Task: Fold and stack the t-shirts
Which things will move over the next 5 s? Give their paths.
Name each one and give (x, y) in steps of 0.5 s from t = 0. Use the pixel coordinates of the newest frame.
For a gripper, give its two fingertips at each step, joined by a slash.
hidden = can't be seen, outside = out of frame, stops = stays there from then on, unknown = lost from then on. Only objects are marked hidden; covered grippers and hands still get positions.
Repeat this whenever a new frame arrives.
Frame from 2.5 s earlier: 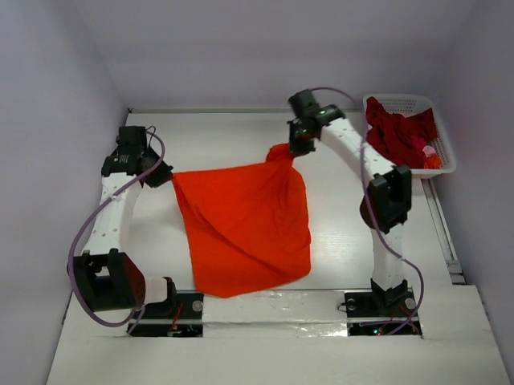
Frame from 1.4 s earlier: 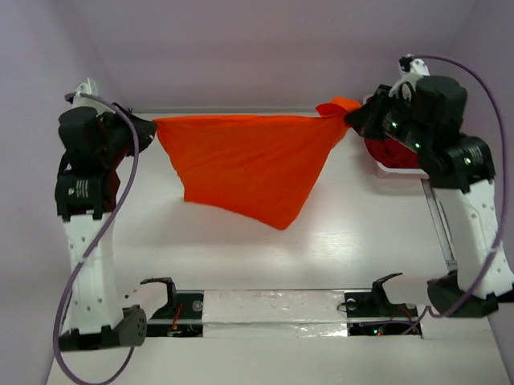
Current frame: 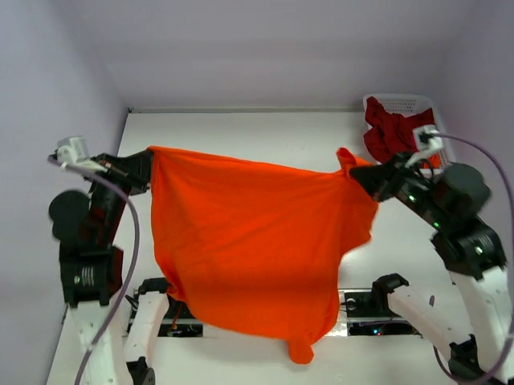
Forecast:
orange t-shirt: (254, 241) (251, 213) (250, 215) (249, 218) (249, 212) (247, 203) stops
robot's left gripper: (149, 147)/(151, 147) (160, 146)/(162, 145) (158, 132)/(159, 131) (163, 145)/(165, 144) (165, 146)/(166, 144) (162, 133)/(163, 132) stops
robot's right gripper: (352, 165)/(352, 165) (307, 152)/(307, 152) (288, 138)/(288, 138) (279, 157)/(279, 157) (276, 134)/(276, 134) (279, 134)/(279, 134) (277, 143)/(277, 143) (265, 148)/(285, 151) (300, 127)/(320, 133) (307, 146)/(317, 150) (301, 148)/(311, 151)

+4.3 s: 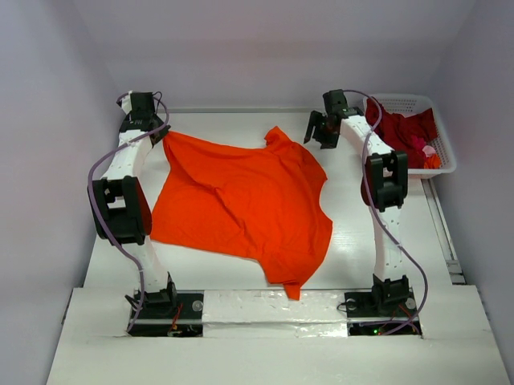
orange t-shirt: (247, 205) (247, 205) (247, 205) (247, 205) (247, 206) (244, 210) (233, 218) stops
robot's right gripper: (305, 142)/(321, 147) (305, 146)/(314, 150) (298, 153)/(306, 157) (303, 157)/(311, 161) (309, 169)/(317, 173) (312, 183)/(320, 187) (283, 213)/(292, 215) (281, 172)/(292, 174) (282, 179)/(291, 181) (279, 182)/(289, 184) (282, 185)/(282, 185)

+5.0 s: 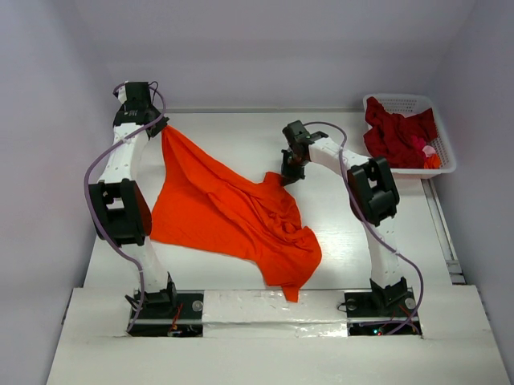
orange t-shirt: (230, 219) (231, 213) (231, 215) (230, 218) (230, 218) (230, 218) (230, 218) (230, 218) (230, 218) (230, 218) (235, 204)
robot's left gripper: (160, 127)/(162, 126) (160, 124)/(161, 123) (159, 123)/(160, 121) (159, 122)/(160, 121) (159, 121)/(160, 120) (159, 121)/(160, 120) (159, 121)/(160, 120) (159, 121)/(160, 120) (159, 121)/(160, 120) (159, 121)/(160, 120) (158, 116)/(159, 115)
robot's right gripper: (282, 185)/(282, 185) (276, 149)/(276, 149) (254, 220)/(254, 220) (244, 212)/(259, 210) (247, 202)/(259, 198) (251, 206)/(262, 202) (244, 212)/(255, 207) (244, 213)/(255, 208) (245, 211)/(249, 209) (248, 208)/(248, 208) (284, 156)/(284, 156)

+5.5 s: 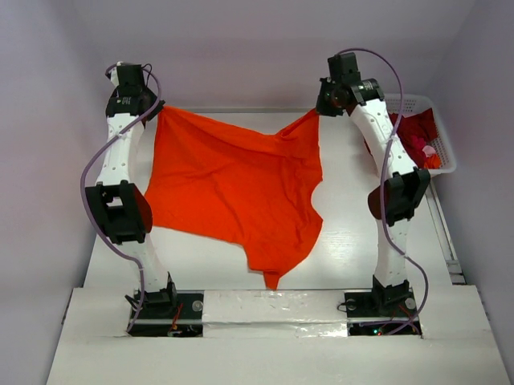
orange t-shirt: (240, 185) (235, 167) (256, 161) (261, 226) (263, 227) (267, 159) (268, 171) (269, 226) (278, 244) (283, 262) (283, 295)
robot's left gripper: (157, 109)/(158, 107) (149, 95)/(150, 94) (134, 113)/(136, 113) (130, 175)/(132, 175) (148, 116)/(149, 115) (155, 106)/(157, 105) (136, 139)/(138, 138) (127, 177)/(129, 178) (119, 186)/(121, 187) (118, 204)/(120, 206) (92, 285)/(95, 289)
robot's right gripper: (318, 112)/(318, 112) (333, 100)/(333, 100) (375, 119)/(375, 119) (421, 194)/(421, 194) (382, 116)/(382, 116) (352, 89)/(352, 89) (403, 136)/(403, 136) (445, 182)/(445, 182) (441, 183)/(441, 183) (469, 219)/(469, 219) outside

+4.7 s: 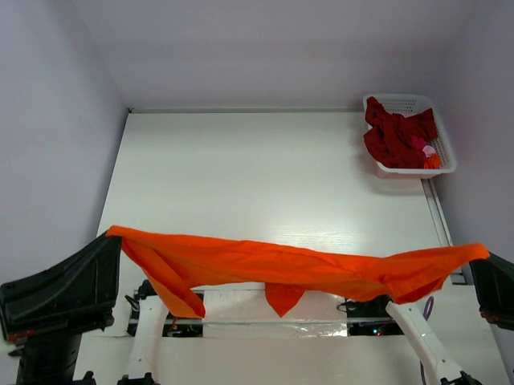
orange t-shirt: (285, 269) (281, 313) (270, 222) (285, 162) (294, 252) (276, 271) (257, 230) (257, 222) (257, 212) (258, 202) (258, 201)
robot's left gripper: (114, 219)/(116, 222) (109, 225)/(111, 228) (161, 121)/(162, 120) (142, 117)/(144, 116) (127, 210)/(129, 212) (168, 158)/(169, 157) (177, 156)/(178, 155) (175, 147)/(176, 145) (170, 141)/(171, 140) (170, 134)/(171, 133) (170, 141)/(171, 140)
robot's right gripper: (479, 239)/(479, 239) (499, 252)/(499, 252) (363, 112)/(363, 112) (380, 118)/(380, 118) (475, 235)/(475, 235) (383, 148)/(383, 148) (325, 145)/(325, 145) (319, 119)/(319, 119) (327, 107)/(327, 107) (322, 113)/(322, 113) (322, 133)/(322, 133)

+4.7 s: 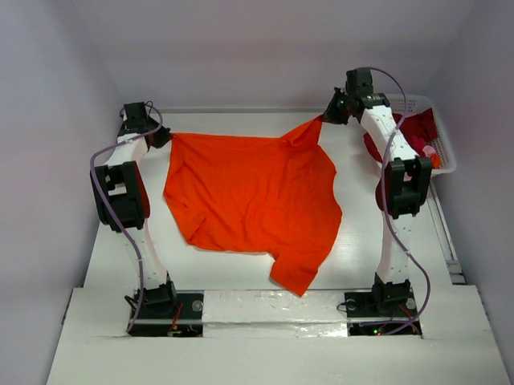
orange t-shirt: (258, 198) (257, 203) (257, 207) (257, 208) (257, 210) (257, 213) stops
robot's left gripper: (170, 137)/(171, 136) (169, 147)/(170, 146) (166, 145)/(167, 143) (165, 148)/(166, 147) (162, 152)/(163, 151) (162, 158)/(163, 156) (164, 166)/(165, 165) (166, 179)/(167, 177) (167, 186)/(168, 184) (167, 189)/(168, 187) (166, 192)/(168, 190)
robot's right gripper: (321, 119)/(321, 119) (323, 141)/(323, 141) (324, 149)/(324, 149) (326, 152)/(326, 152) (327, 168)/(327, 168) (327, 175)/(327, 175) (323, 181)/(323, 181) (322, 182)/(322, 182) (322, 193)/(322, 193) (324, 196)/(324, 196) (337, 199)/(337, 199)

